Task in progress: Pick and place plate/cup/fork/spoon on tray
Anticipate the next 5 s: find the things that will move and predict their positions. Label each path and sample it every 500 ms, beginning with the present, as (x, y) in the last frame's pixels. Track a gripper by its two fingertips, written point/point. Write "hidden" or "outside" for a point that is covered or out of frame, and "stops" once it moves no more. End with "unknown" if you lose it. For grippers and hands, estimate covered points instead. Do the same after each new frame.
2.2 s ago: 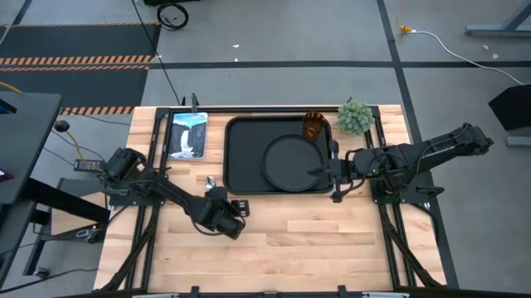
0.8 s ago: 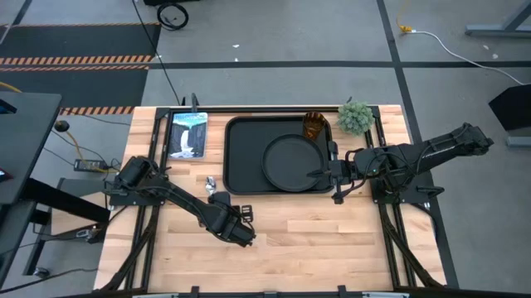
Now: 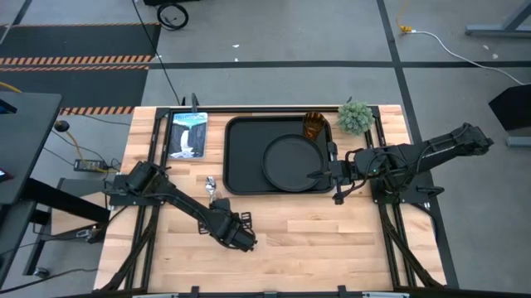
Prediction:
robot's left gripper: (224, 221)/(232, 220) (224, 220)/(231, 219) (227, 219)/(234, 218) (231, 218)/(238, 217) (233, 213)/(240, 212) (233, 215)/(240, 215) (230, 217)/(237, 216) (229, 213)/(236, 212) (229, 215)/(234, 215) (229, 219)/(230, 219) (230, 220)/(230, 220)

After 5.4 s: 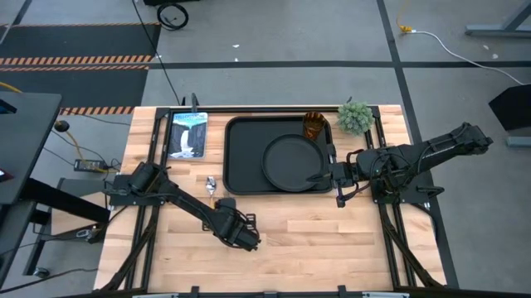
robot's left gripper: (232, 220)/(232, 220) (232, 218)/(232, 218) (230, 213)/(231, 213) (223, 215)/(229, 214) (223, 213)/(231, 211) (228, 212)/(234, 211) stops
robot's right gripper: (307, 181)/(307, 180) (307, 181)/(307, 180) (307, 181)/(307, 180) (305, 168)/(305, 167) (307, 176)/(307, 176) stops

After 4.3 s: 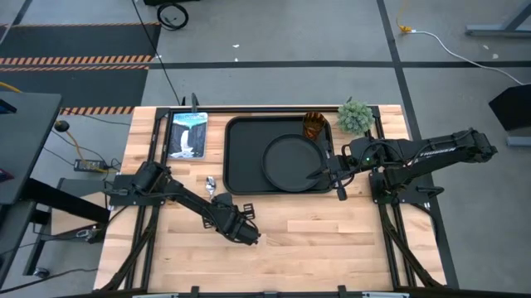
robot's left gripper: (231, 213)/(232, 213) (231, 213)/(232, 213) (231, 213)/(232, 213) (231, 213)/(232, 213) (231, 213)/(232, 213) (231, 214)/(232, 213) (231, 214)/(232, 214) (231, 215)/(231, 215) (232, 220)/(233, 220) (236, 210)/(237, 210) (239, 181)/(240, 181)

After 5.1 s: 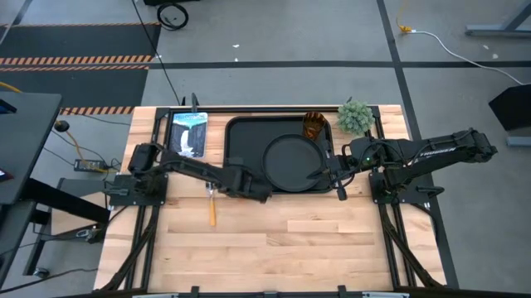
robot's left gripper: (239, 177)/(240, 177) (248, 159)/(249, 159) (253, 157)/(253, 157) (252, 159)/(256, 158) (247, 175)/(251, 175) (224, 199)/(226, 199) (203, 203)/(208, 202) (209, 204)/(213, 203) stops
robot's right gripper: (307, 179)/(307, 179) (313, 177)/(313, 177) (317, 182)/(317, 181) stops

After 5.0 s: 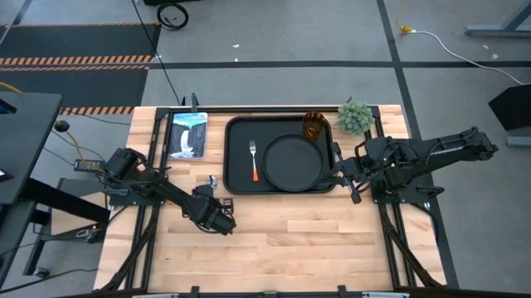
spoon with yellow-orange handle: (212, 200) (209, 195) (225, 170) (238, 153) stops
robot's left gripper: (211, 206)/(213, 206) (209, 200)/(212, 200) (226, 174)/(229, 174) (239, 157)/(242, 157) (241, 161)/(244, 161) (240, 158)/(249, 158) (255, 152)/(263, 156) (276, 166)/(278, 174) (273, 186)/(273, 190) (278, 170)/(278, 170) (264, 159)/(264, 159)
robot's right gripper: (317, 184)/(317, 183) (317, 183)/(317, 183) (317, 183)/(317, 182) (317, 183)/(317, 182) (317, 183)/(317, 182) (317, 183)/(317, 182) (324, 177)/(324, 176) (330, 173)/(330, 173) (330, 177)/(330, 177) (336, 172)/(336, 171) (333, 165)/(333, 164)

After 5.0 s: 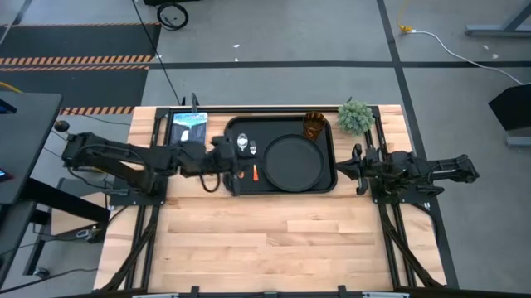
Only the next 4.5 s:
robot's left gripper: (264, 159)/(264, 159) (249, 164)/(249, 165) (239, 167)/(239, 168) (240, 163)/(240, 164) (233, 178)/(233, 179) (212, 180)/(212, 181) (210, 186)/(210, 187) (206, 185)/(205, 185) stops

